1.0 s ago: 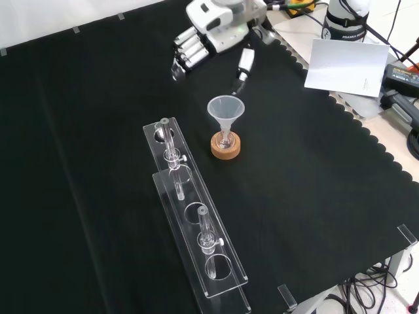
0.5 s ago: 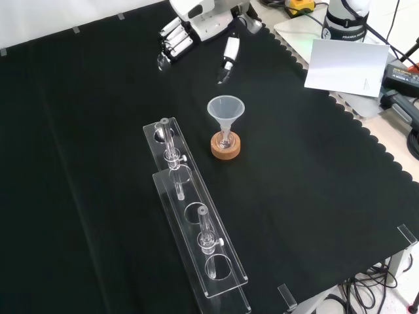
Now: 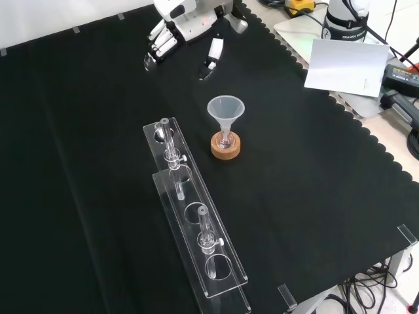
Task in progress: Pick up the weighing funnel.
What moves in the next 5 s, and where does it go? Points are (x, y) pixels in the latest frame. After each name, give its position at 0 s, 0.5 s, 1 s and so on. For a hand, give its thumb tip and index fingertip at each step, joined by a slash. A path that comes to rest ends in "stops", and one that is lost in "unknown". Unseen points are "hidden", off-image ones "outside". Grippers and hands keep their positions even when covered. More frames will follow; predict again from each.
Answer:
five-fingered robot hand: (202, 78)/(147, 68) (192, 76)/(139, 65) (183, 103)/(134, 98) (177, 115)/(130, 114) (181, 120)/(137, 119) (184, 124)/(142, 125) (184, 128)/(144, 128) (182, 130)/(143, 129) (180, 132)/(142, 131) stops

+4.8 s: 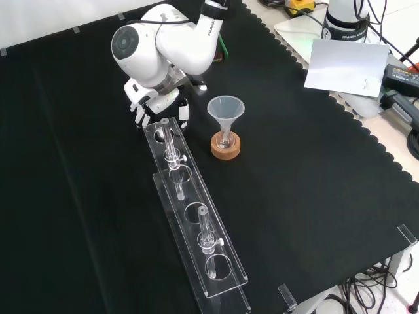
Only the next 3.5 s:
small glass weighing funnel: (160, 134) (160, 134) (164, 134) (167, 132) (165, 124) (163, 116) (162, 106) (162, 93)
five-fingered robot hand: (181, 134)/(143, 133) (179, 133)/(142, 132) (180, 134)/(150, 133) (181, 133)/(155, 131) (179, 125)/(154, 122) (177, 117)/(152, 112) (177, 106)/(151, 100) (176, 94)/(150, 86)

